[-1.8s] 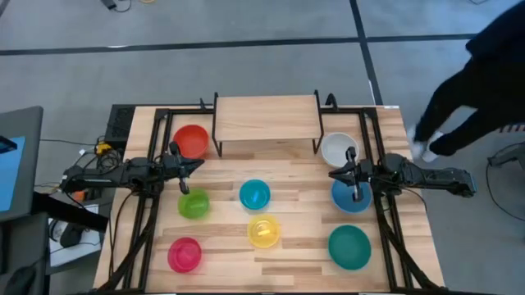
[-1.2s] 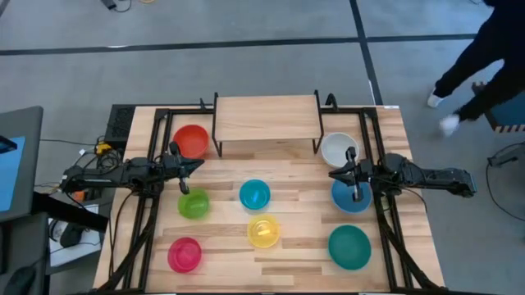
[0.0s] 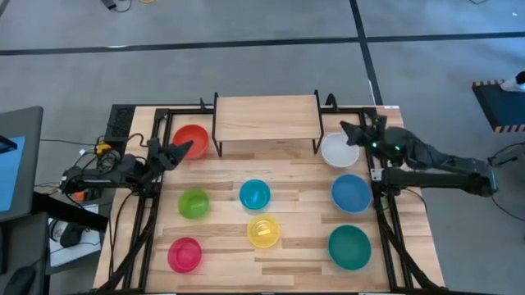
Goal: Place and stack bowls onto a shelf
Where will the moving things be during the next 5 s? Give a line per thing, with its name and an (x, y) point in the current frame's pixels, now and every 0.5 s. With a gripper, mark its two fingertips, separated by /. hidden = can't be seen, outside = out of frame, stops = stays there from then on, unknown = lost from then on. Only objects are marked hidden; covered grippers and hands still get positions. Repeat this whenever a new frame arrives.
white bowl: (339, 150) (339, 150) (340, 149) (345, 129) (350, 105) (328, 92) (304, 99) (299, 106) stops
robot's left gripper: (193, 142)/(193, 142) (195, 136)/(197, 139) (197, 136)/(200, 140) (198, 139)/(201, 143) (196, 138)/(199, 141) (196, 137)/(199, 140) (196, 138)/(199, 140) (195, 136)/(198, 138) (194, 136)/(197, 138) (197, 136)/(200, 139) (212, 141)/(214, 144)
robot's right gripper: (340, 122)/(341, 122) (353, 143)/(362, 146) (356, 151)/(364, 153) (355, 149)/(355, 149) (369, 125)/(369, 125) (339, 90)/(340, 90) (317, 100)/(317, 100) (312, 106)/(315, 106) (312, 99)/(322, 97) (324, 103)/(335, 101) (330, 144)/(340, 142)

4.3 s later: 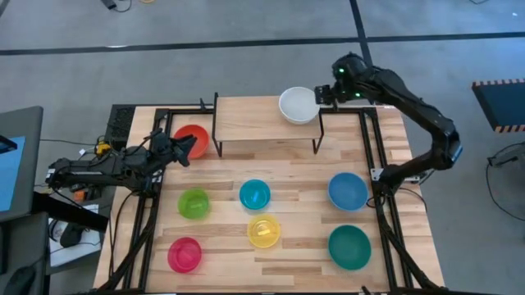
light blue bowl: (348, 192) (348, 192) (348, 192) (348, 192) (348, 192) (348, 192) (348, 192) (348, 192) (345, 190) (331, 182) (314, 180)
robot's left gripper: (194, 135)/(197, 137) (206, 140)/(209, 142) (217, 139)/(220, 143) (230, 142)/(234, 147) (237, 149)/(240, 154) (237, 146)/(243, 154) (240, 144)/(246, 152) (255, 158)/(260, 167) (255, 158)/(259, 166) (252, 164)/(257, 172) (255, 153)/(260, 161)
robot's right gripper: (320, 96)/(330, 95) (325, 124)/(335, 122) (336, 170)/(346, 168) (345, 189)/(354, 184) (346, 190)/(353, 184) (349, 186)/(358, 180) (351, 179)/(359, 173) (353, 178)/(362, 174) (350, 176)/(357, 172) (345, 179)/(346, 178) (330, 170)/(331, 170)

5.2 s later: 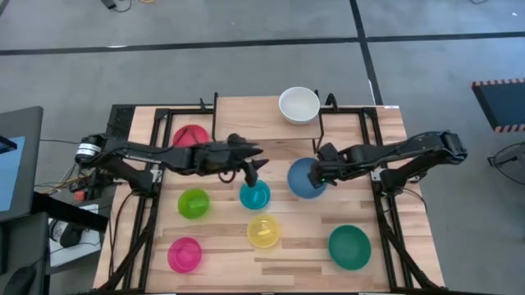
light blue bowl: (307, 178) (292, 175) (289, 169) (286, 164) (284, 159) (292, 159) (300, 148) (306, 117) (303, 106) (300, 103) (299, 103)
robot's left gripper: (265, 151)/(270, 160) (278, 152)/(282, 162) (278, 154)/(279, 154) (279, 144)/(279, 144) (278, 136)/(278, 136) (290, 138)/(290, 138) (293, 138)/(293, 138) (277, 103)/(283, 111) (267, 104)/(274, 114) (261, 112)/(269, 121) (259, 114)/(266, 123)
robot's right gripper: (323, 167)/(323, 167) (310, 158)/(310, 158) (304, 155)/(307, 153) (299, 149)/(309, 140) (300, 144)/(307, 134) (306, 151)/(311, 140) (315, 143)/(317, 141) (321, 109)/(321, 109) (319, 93)/(319, 93) (309, 96)/(316, 95) (315, 100)/(321, 99)

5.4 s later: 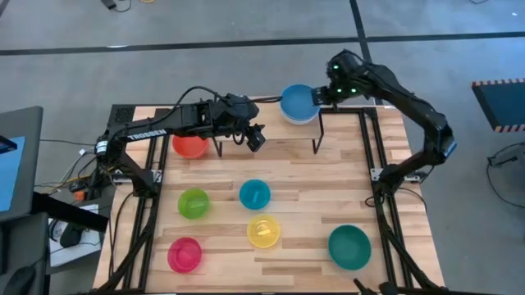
dark green bowl: (349, 247) (349, 247) (349, 247) (349, 247) (349, 247) (349, 247) (345, 234) (330, 211) (313, 187) (304, 175) (301, 171)
robot's left gripper: (257, 115)/(264, 125) (259, 120)/(266, 129) (263, 127)/(269, 137) (268, 147)/(273, 157) (268, 150)/(274, 160) (268, 150)/(274, 160) (268, 149)/(274, 159) (281, 149)/(284, 156) (292, 151)/(295, 162) (291, 154)/(295, 165) (289, 154)/(290, 155)
robot's right gripper: (318, 98)/(324, 97) (326, 124)/(332, 121) (332, 166)/(338, 163) (340, 213)/(344, 206) (352, 232)/(356, 222) (352, 236)/(354, 231) (353, 219)/(353, 219) (336, 193)/(337, 193) (319, 167)/(320, 167) (314, 162)/(315, 161) (313, 162)/(314, 162)

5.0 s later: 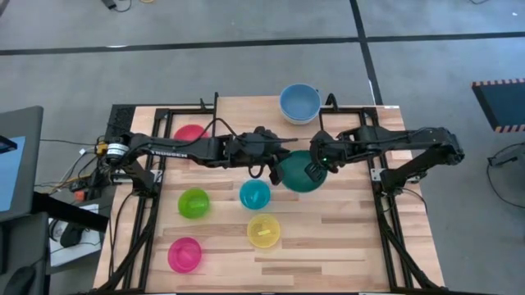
dark green bowl: (301, 171) (297, 142) (299, 101) (301, 95) (298, 98) stops
robot's left gripper: (289, 154)/(290, 155) (287, 127)/(287, 127) (280, 78)/(280, 78) (291, 81)/(291, 81) (283, 79)/(287, 83) (279, 73)/(286, 78) (282, 77)/(289, 82) (276, 81)/(284, 86) (237, 77)/(245, 83) (198, 100)/(205, 104) (178, 128)/(186, 130)
robot's right gripper: (313, 162)/(314, 162) (313, 137)/(322, 131) (320, 116)/(333, 111) (323, 119)/(335, 115) (321, 115)/(334, 113) (309, 138)/(321, 133) (314, 154)/(325, 147) (313, 155)/(323, 147) (312, 150)/(323, 142) (308, 134)/(319, 128) (304, 125)/(316, 119)

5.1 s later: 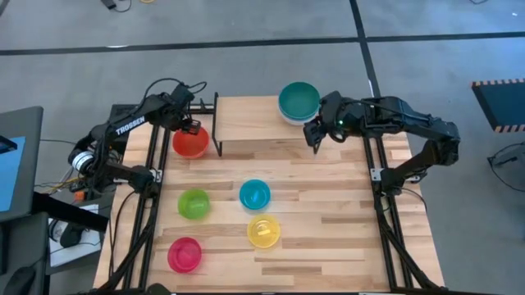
red bowl: (190, 142) (194, 138) (197, 134) (196, 125) (192, 106) (200, 87) (233, 89) (248, 95) (265, 97) (289, 92) (306, 88)
robot's left gripper: (178, 126)/(186, 128) (180, 125)/(187, 126) (184, 131)/(188, 133) (180, 120)/(180, 120) (174, 100)/(174, 100) (184, 76)/(184, 76) (218, 75)/(218, 75) (238, 81)/(238, 81) (245, 90)/(248, 92) (236, 81)/(246, 91) (237, 91)/(247, 101)
robot's right gripper: (304, 124)/(316, 118) (304, 127)/(315, 120) (305, 128)/(316, 121) (306, 124)/(317, 117) (306, 116)/(317, 111) (300, 109)/(311, 103) (275, 93)/(284, 84) (266, 95)/(276, 85) (279, 85)/(280, 84) (303, 89)/(304, 89) (317, 87)/(320, 87)

